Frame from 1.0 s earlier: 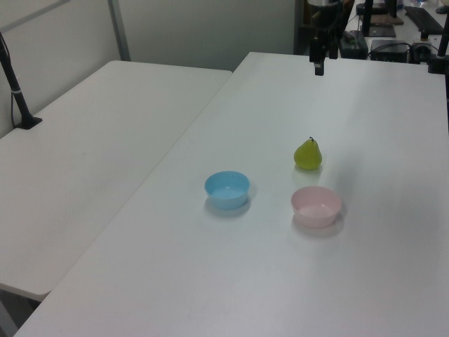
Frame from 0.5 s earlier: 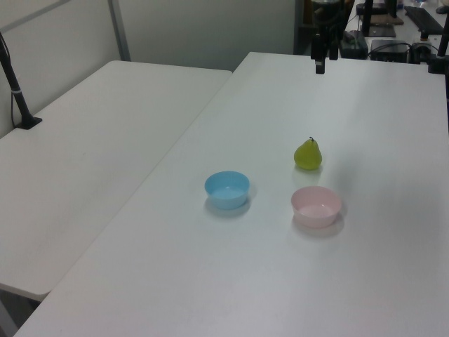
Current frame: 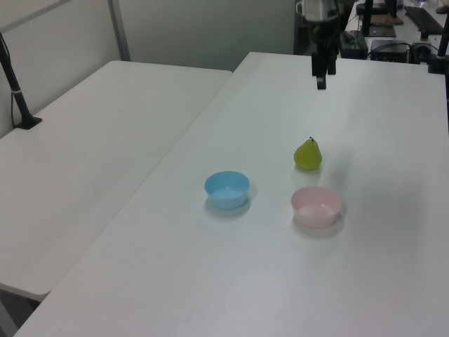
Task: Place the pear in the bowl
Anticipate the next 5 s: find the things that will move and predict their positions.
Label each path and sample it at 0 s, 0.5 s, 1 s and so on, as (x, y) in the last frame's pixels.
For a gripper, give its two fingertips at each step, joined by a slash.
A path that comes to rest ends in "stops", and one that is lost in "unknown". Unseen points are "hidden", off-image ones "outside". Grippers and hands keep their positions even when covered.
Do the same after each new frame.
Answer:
green pear: (308, 155) (308, 155) (308, 155) (308, 155) (307, 149) (307, 116) (304, 123) (305, 155) (313, 194) (311, 201) (311, 201)
gripper: (332, 74)/(323, 88) (323, 109)/(317, 124) (318, 132)/(313, 148) (318, 143)/(316, 161) (317, 147)/(315, 160) (317, 109)/(314, 121) (313, 118)/(311, 130) (314, 151)/(314, 165) (323, 187)/(326, 204) (318, 177)/(323, 201) (313, 121)/(312, 143)

